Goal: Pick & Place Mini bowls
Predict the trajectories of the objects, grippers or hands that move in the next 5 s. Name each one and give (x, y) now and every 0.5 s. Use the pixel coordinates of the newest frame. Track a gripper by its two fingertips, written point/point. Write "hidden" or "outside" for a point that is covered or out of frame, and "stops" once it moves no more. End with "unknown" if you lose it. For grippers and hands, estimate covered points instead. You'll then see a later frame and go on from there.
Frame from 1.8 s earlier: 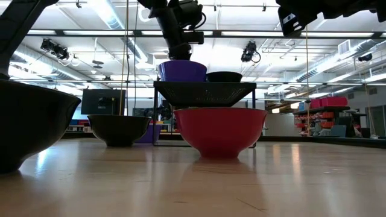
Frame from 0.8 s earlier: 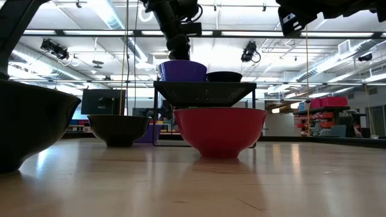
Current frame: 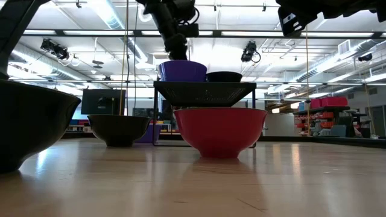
purple plastic bowl: hidden hidden hidden hidden hidden hidden hidden hidden hidden (114, 10) (160, 36)
robot's left gripper: (189, 71)/(189, 71) (169, 42)/(169, 42) (137, 24)/(137, 24) outside outside outside outside outside outside outside (182, 20)/(182, 20)
robot's right gripper: outside outside outside outside (212, 27)/(209, 36) (213, 33)/(207, 45) (204, 25)/(199, 35) (202, 29)/(197, 38) (229, 46)/(220, 54) (289, 43)/(275, 50) (295, 37)/(286, 44)

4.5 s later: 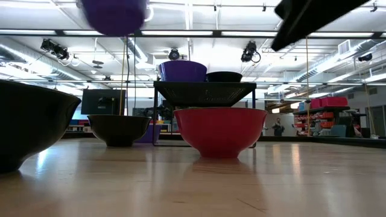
purple plastic bowl: (114, 10) (160, 36) (187, 53) (185, 55) (182, 58) (182, 64) (182, 68) stops
robot's left gripper: outside (182, 20)/(182, 20) (185, 50)/(184, 50) (180, 52)/(180, 52) (183, 52)/(182, 49) (188, 47)/(187, 45) (180, 36)/(179, 33) (109, 26)/(108, 24) outside outside outside
robot's right gripper: (289, 43)/(275, 50) (295, 37)/(286, 44) (292, 34)/(283, 41) (291, 33)/(282, 40) (291, 33)/(282, 40) (289, 33)/(281, 40) (282, 31)/(275, 37) (266, 31)/(261, 39) (238, 26)/(236, 35) (225, 25)/(224, 35) (225, 26)/(225, 35)

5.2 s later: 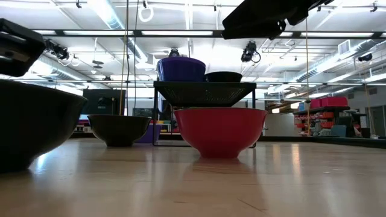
black ceramic bowl: (19, 124) (31, 107) (128, 42) (153, 37) (179, 33) (238, 57) (246, 0) (229, 39) (219, 64) (222, 69) (224, 73)
robot's left gripper: outside outside (96, 5)/(95, 4) outside outside outside (141, 72)/(132, 72) (154, 70)/(149, 67) stops
robot's right gripper: (226, 27)/(225, 36) (218, 2)/(216, 16) outside outside/(193, 7) (208, 17)/(205, 19) (257, 32)/(257, 32) outside (219, 35)/(219, 35) (218, 56)/(218, 56) (220, 63)/(220, 63) (218, 63)/(218, 62)

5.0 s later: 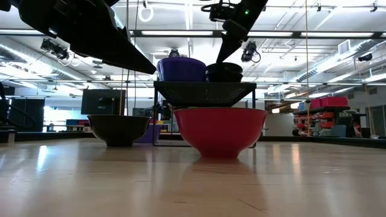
red bowl: (220, 131) (220, 131) (220, 131) (220, 131) (220, 131) (220, 131) (228, 120) hidden (191, 29) (188, 58) (184, 66)
robot's left gripper: (154, 70)/(149, 67) (154, 70)/(149, 66) (153, 70)/(147, 66) (92, 33)/(75, 22) (99, 23)/(89, 15) (113, 29)/(107, 22) (115, 29)/(110, 21) (115, 28)/(110, 22) (117, 31)/(112, 25) (119, 33)/(115, 27) (119, 33)/(115, 27)
robot's right gripper: (218, 63)/(218, 62) (219, 65)/(219, 65) (211, 37)/(211, 37) outside (248, 50)/(243, 54) (249, 112)/(236, 112) (242, 113)/(241, 113) outside outside (184, 50)/(184, 50) (184, 58)/(184, 58)

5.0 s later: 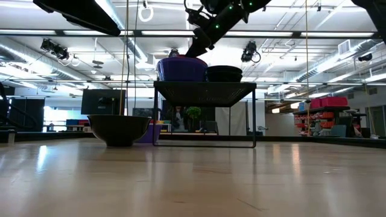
robot's left gripper: (119, 33)/(115, 27) (119, 33)/(115, 27) (119, 32)/(115, 27) (119, 32)/(115, 26) (118, 32)/(114, 26) (118, 32)/(113, 26) (119, 32)/(114, 26) (103, 43)/(96, 38) (96, 66)/(98, 69) (124, 104)/(118, 106) (132, 115)/(125, 117)
robot's right gripper: (184, 58)/(184, 58) (185, 67)/(185, 67) (185, 67)/(185, 67) (184, 72)/(184, 72) (184, 74)/(184, 74) (185, 62)/(185, 63) (186, 68)/(186, 68) (172, 33)/(172, 33) (200, 32)/(200, 32) (255, 85)/(255, 85) (248, 60)/(248, 61)

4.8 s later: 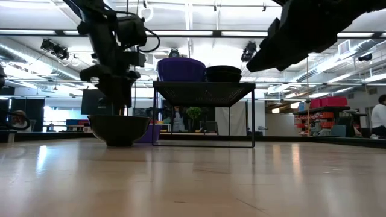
purple plastic bowl: (145, 133) (145, 133) (122, 126) (131, 69) (169, 31) (179, 42) (177, 50) (178, 50) (179, 55) (179, 58) (180, 65)
robot's left gripper: (131, 108)/(123, 109) (130, 128)/(125, 129) (119, 131)/(119, 131) (117, 70)/(117, 70) outside (166, 46)/(165, 46) (169, 45)/(169, 45) (170, 45)/(169, 44) (177, 38)/(174, 38) (185, 42)/(184, 42) (169, 27)/(169, 27)
robot's right gripper: (251, 68)/(251, 68) (247, 59)/(246, 60) (246, 58)/(246, 58) (243, 53)/(243, 53) (241, 48)/(240, 49) stops

